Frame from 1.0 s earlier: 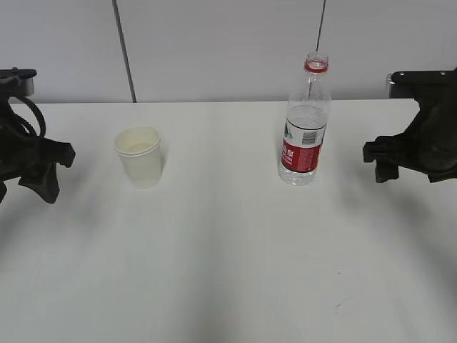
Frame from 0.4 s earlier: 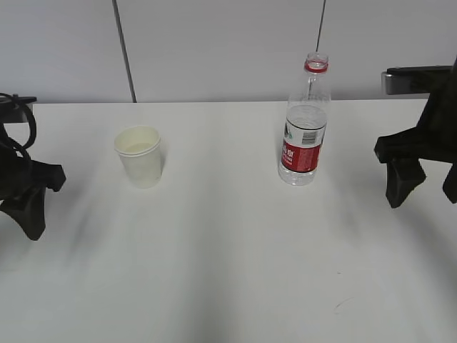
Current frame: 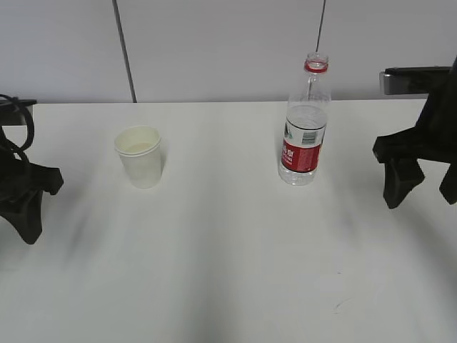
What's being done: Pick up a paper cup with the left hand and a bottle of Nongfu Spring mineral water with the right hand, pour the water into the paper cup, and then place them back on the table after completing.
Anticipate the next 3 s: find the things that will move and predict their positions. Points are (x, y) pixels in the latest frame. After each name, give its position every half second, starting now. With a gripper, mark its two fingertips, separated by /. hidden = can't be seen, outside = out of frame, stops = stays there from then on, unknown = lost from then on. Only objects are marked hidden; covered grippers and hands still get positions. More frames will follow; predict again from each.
robot's left gripper: outside/(27, 232) outside/(1, 220) outside outside stops
robot's right gripper: (396, 199)/(443, 194) (445, 205)/outside outside outside stops

